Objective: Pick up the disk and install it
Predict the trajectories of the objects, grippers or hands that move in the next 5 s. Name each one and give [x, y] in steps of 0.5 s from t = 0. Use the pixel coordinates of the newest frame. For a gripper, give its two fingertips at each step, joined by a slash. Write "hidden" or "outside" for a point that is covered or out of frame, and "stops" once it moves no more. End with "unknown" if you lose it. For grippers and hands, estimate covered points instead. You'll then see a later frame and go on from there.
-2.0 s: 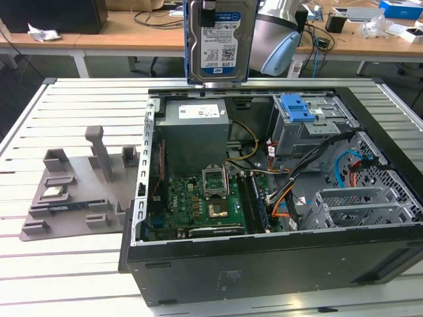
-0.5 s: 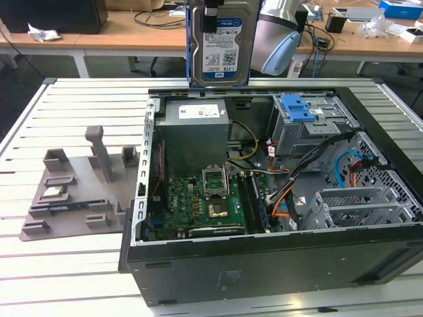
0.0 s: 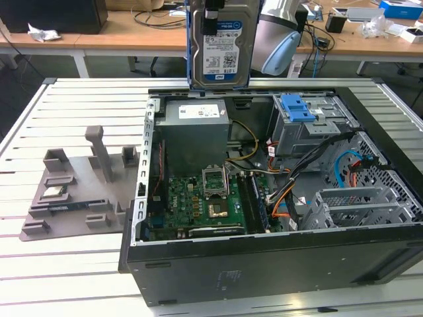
hard disk in blue caddy: [221, 44] [222, 45] [222, 47] [223, 48] [224, 51] [224, 53] [224, 56] [225, 58] [225, 61] [226, 63] [226, 65]
gripper: [205, 27]/[207, 33] [206, 29]/[208, 35] [206, 31]/[208, 38] [207, 33]/[209, 39] [207, 35]/[209, 42] [207, 38]/[209, 45] [207, 41]/[210, 48] [208, 44]/[210, 52] [208, 46]/[210, 54] [208, 49]/[211, 56] [208, 51]/[211, 59]

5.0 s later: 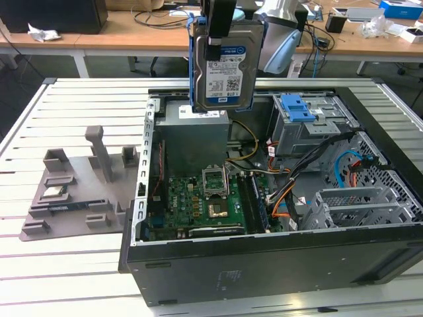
hard disk in blue caddy: [226, 65] [226, 67] [226, 69] [227, 70] [227, 72] [227, 74] [227, 75] [227, 77] [227, 79] [228, 81] [228, 84]
gripper: [208, 51]/[211, 59] [209, 52]/[211, 60] [209, 54]/[211, 62] [209, 55]/[211, 63] [209, 57]/[211, 65] [209, 59]/[211, 67] [209, 61]/[211, 69] [209, 62]/[211, 71] [209, 65]/[212, 73] [209, 66]/[212, 75] [209, 69]/[212, 78]

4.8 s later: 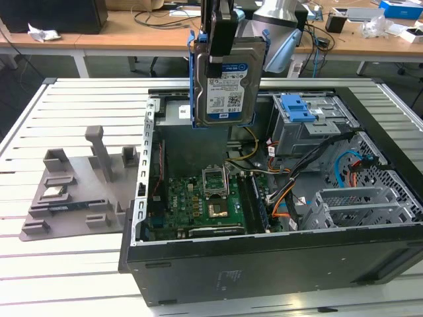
hard disk in blue caddy: [228, 82] [229, 88] [230, 93] [231, 101] [233, 109] [235, 118] [237, 126] [239, 131] [241, 131] [244, 137] [247, 143]
gripper: [209, 67]/[212, 76] [210, 72]/[212, 81] [210, 78]/[213, 88] [211, 84]/[214, 94] [212, 92]/[215, 103] [213, 100]/[216, 112] [214, 110]/[218, 122] [215, 116]/[219, 129] [216, 113]/[220, 127] [218, 118]/[222, 133] [219, 125]/[223, 141]

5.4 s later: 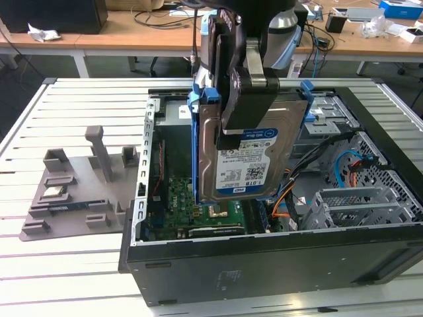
hard disk in blue caddy: [249, 147] [249, 147] [249, 147] [253, 147] [263, 147] [283, 146] [303, 146] [323, 146] [339, 146] [351, 146] [364, 146]
gripper: [220, 128]/[224, 144] [220, 128]/[225, 145] [220, 128]/[225, 145] [221, 128]/[225, 145] [234, 128]/[239, 144] [255, 127]/[261, 144] [274, 127]/[282, 143] [296, 127]/[305, 143] [315, 127]/[326, 143] [328, 127]/[340, 143] [340, 127]/[353, 143]

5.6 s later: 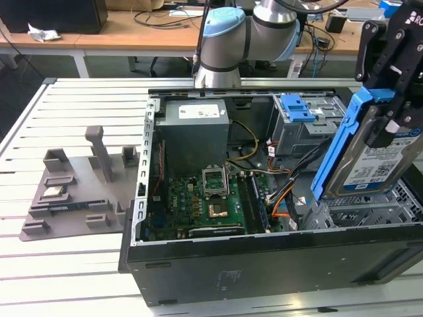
hard disk in blue caddy: [379, 146] [383, 147] [386, 148] [389, 149] [391, 150] [390, 151] [389, 152] [388, 153] [384, 157] [380, 164] [375, 169]
gripper: [359, 127]/[372, 142] [373, 127]/[387, 143] [380, 130]/[395, 146] [376, 133]/[390, 149] [373, 133]/[386, 147] [371, 133]/[383, 148] [370, 133]/[381, 148] [369, 134]/[380, 149] [368, 138]/[379, 153] [363, 145]/[374, 160] [359, 152]/[369, 167]

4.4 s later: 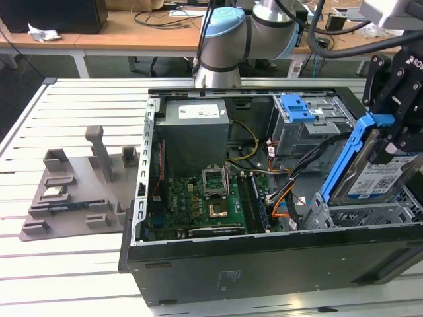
hard disk in blue caddy: [381, 162] [376, 168] [371, 176] [366, 185] [360, 195] [355, 204] [350, 214] stops
gripper: [364, 144]/[374, 159] [360, 151]/[370, 166] [357, 156]/[366, 171] [353, 162]/[362, 177] [351, 166]/[360, 180] [350, 165]/[360, 181] [350, 163]/[361, 183] [352, 169]/[357, 177] [355, 173]/[355, 173] [355, 173]/[355, 173] [370, 173]/[370, 173]

